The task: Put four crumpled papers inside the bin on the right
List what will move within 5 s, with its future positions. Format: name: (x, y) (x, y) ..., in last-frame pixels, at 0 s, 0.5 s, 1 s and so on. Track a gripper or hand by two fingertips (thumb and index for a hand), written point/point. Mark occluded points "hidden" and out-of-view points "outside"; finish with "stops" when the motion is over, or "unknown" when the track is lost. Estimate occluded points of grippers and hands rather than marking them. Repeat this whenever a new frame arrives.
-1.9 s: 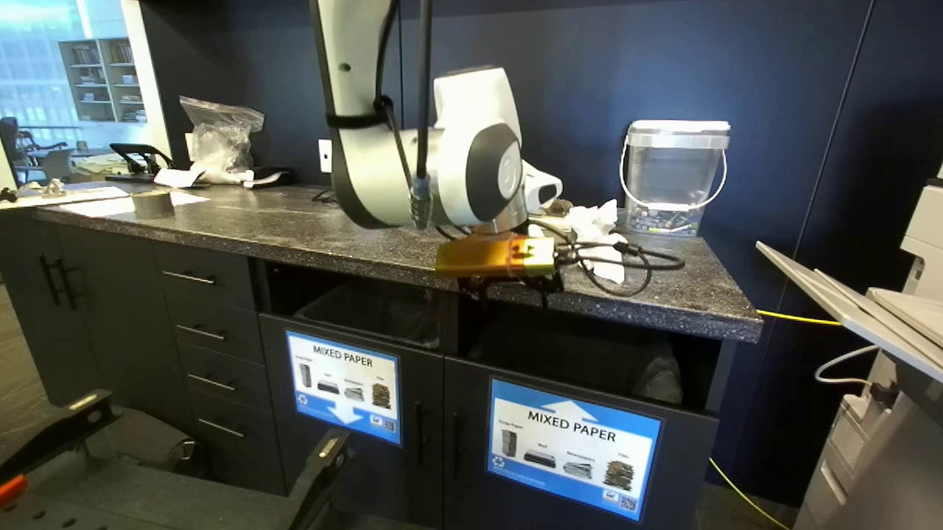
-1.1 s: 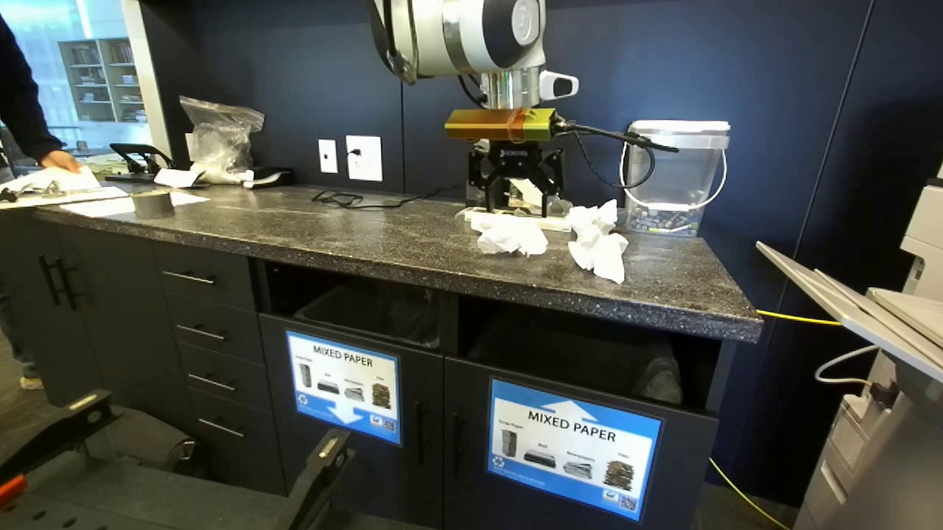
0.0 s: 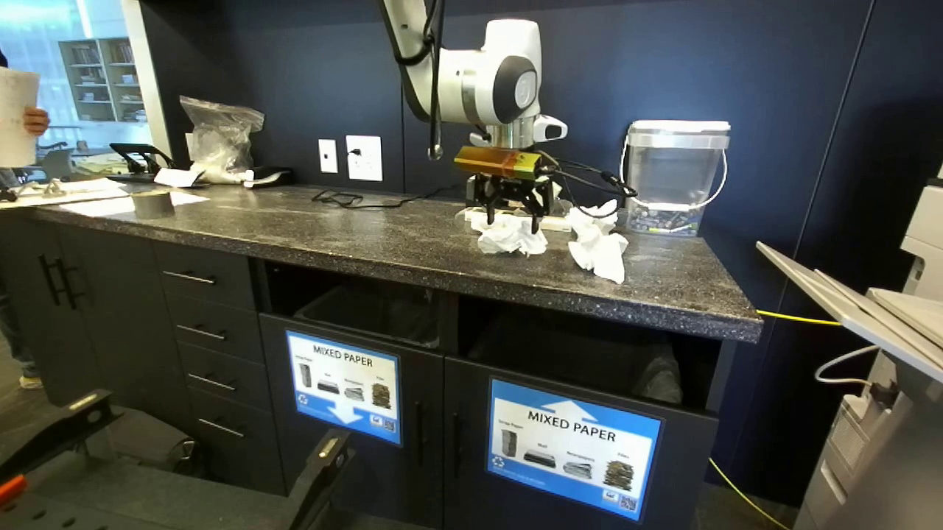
large crumpled white paper: (511, 236) (513, 237) (514, 239) (504, 239) (488, 243) (481, 254) (472, 269) (456, 312) (458, 340) (461, 372) (487, 358)
flat white paper sheets: (15, 118) (23, 143) (9, 135) (57, 132) (162, 130) (79, 134) (9, 139) (24, 141) (28, 144) (28, 144) (25, 120)
human hand on the right: (28, 113)/(25, 121) (42, 129)/(37, 133) (43, 184)/(59, 185) (58, 129)/(75, 139) (149, 105)/(159, 100) (132, 117)/(149, 115) (110, 128)/(129, 129) (54, 128)/(47, 134) (53, 128)/(44, 132) (49, 132)/(39, 138) (49, 116)/(33, 126)
gripper: (536, 232)/(495, 224) (535, 246)/(495, 238) (529, 248)/(505, 243) (516, 247)/(511, 246) (497, 250)/(492, 250) (489, 259)/(482, 259) (483, 274)/(476, 275) (467, 318)/(459, 318) (471, 338)/(464, 338) (476, 365)/(469, 364) (496, 361)/(489, 359)

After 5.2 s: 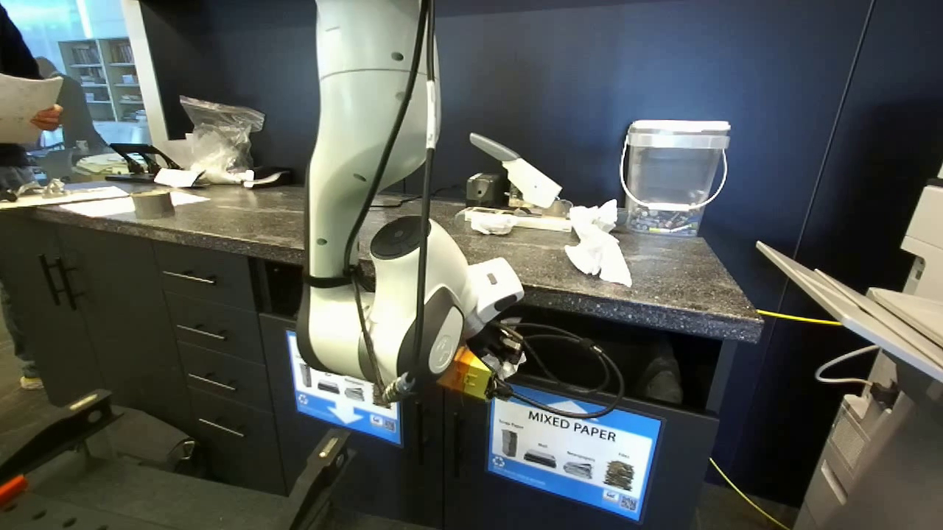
black and white stapler: (267, 177) (267, 177) (267, 177) (267, 177) (266, 177) (265, 177) (251, 177) (153, 178) (82, 180) stops
flat white paper sheets: (24, 109) (25, 99) (26, 88) (16, 106) (7, 121) (7, 119) (6, 118) hidden hidden (9, 142) (13, 138)
human hand on the right: (49, 109)/(31, 121) (41, 105)/(19, 116) (32, 102)/(7, 110) (78, 125)/(75, 127) (127, 148)/(143, 143) (192, 161)/(208, 158) (236, 172)/(251, 170) (140, 173)/(157, 168) (51, 150)/(72, 153) (15, 115)/(22, 129) (23, 132)/(7, 141)
gripper: (503, 360)/(496, 358) (507, 361)/(501, 359) (513, 350)/(508, 348) (519, 341)/(513, 339) (523, 345)/(511, 340) (532, 355)/(497, 343) (530, 358)/(488, 349) (519, 343)/(473, 341) (507, 315)/(456, 318) (513, 253)/(462, 258) (516, 208)/(469, 210)

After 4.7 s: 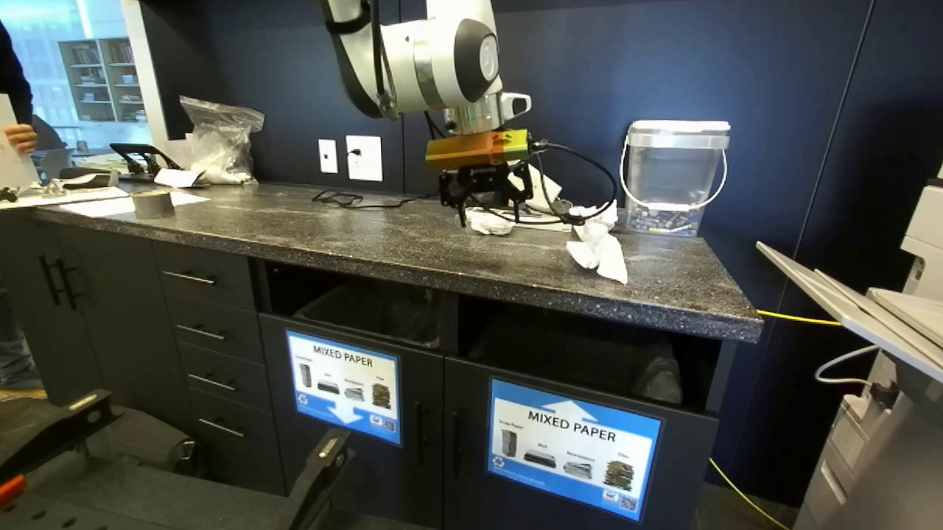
small crumpled white paper: (491, 222) (491, 222) (491, 222) (491, 222) (491, 222) (491, 222) (488, 223) (486, 223) (483, 224) (479, 229) (476, 236)
long crumpled white paper: (598, 255) (611, 252) (615, 252) stops
flat white paper sheets: (12, 144) (13, 133) (18, 152) (23, 172) stops
human hand on the right: (18, 127)/(4, 131) (27, 138)/(10, 149) (27, 152)/(25, 160) (25, 167)/(42, 171) (24, 168)/(40, 172) (24, 169)/(41, 174) (25, 167)/(41, 170) (25, 164)/(41, 165) (26, 162)/(41, 160) (20, 171)/(36, 174) (25, 171)/(43, 174)
gripper: (517, 221)/(468, 226) (515, 211)/(471, 210) (511, 212)/(474, 208) (507, 219)/(472, 214) (510, 232)/(477, 227) (512, 233)/(486, 229) (506, 233)/(498, 232) (498, 236)/(494, 236) (491, 247)/(486, 248) (484, 254)/(479, 255) (480, 263)/(475, 264)

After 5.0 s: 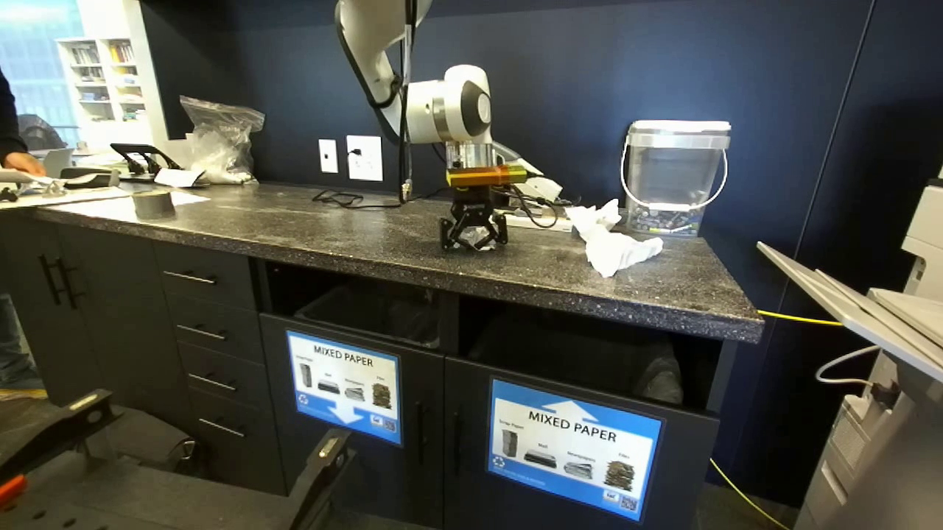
small crumpled white paper: (476, 236) (489, 247) (492, 257) (471, 266) (453, 286) (449, 318) (449, 346) (475, 349) (500, 351) (514, 342) (525, 336)
black and white stapler: (84, 180) (84, 180) (85, 179) (108, 162) hidden hidden hidden hidden (256, 178) stops
flat white paper sheets: (21, 177) (21, 177) hidden hidden hidden hidden hidden hidden (10, 90) (28, 84) (41, 79)
human hand on the right: (25, 171)/(43, 174) (25, 171)/(43, 174) (54, 174)/(76, 169) (98, 154)/(120, 150) outside outside outside outside (144, 163)/(161, 162) (73, 127)/(73, 132) (21, 100)/(9, 109)
gripper: (480, 263)/(475, 264) (486, 269)/(480, 269) (488, 277)/(481, 277) (466, 286)/(458, 285) (415, 306)/(406, 305) (395, 344)/(388, 344) (427, 374)/(421, 373) (456, 377)/(451, 376) (485, 376)/(480, 374) (509, 364)/(504, 362) (509, 354)/(505, 353)

